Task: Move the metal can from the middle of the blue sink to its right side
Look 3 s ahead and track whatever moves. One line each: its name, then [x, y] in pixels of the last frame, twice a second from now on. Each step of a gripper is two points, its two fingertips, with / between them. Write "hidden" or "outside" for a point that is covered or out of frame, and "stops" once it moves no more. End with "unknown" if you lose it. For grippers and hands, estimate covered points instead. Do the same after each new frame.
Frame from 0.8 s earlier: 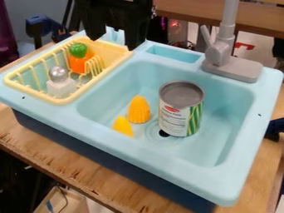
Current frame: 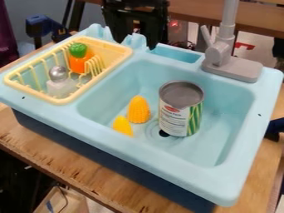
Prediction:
metal can with green bean label: [181, 109] [181, 109] [181, 109] [187, 113] [204, 120] [208, 121] [211, 123]
gray faucet lever: [207, 36] [207, 36] [207, 36] [207, 36] [209, 36] [211, 35] [213, 35]
black robot gripper: [119, 42]/[152, 49] [130, 54]/[158, 66] [141, 64]/[166, 80] [138, 80]/[160, 96] [156, 88]/[178, 103] [151, 70]/[176, 86] [145, 52]/[174, 69]

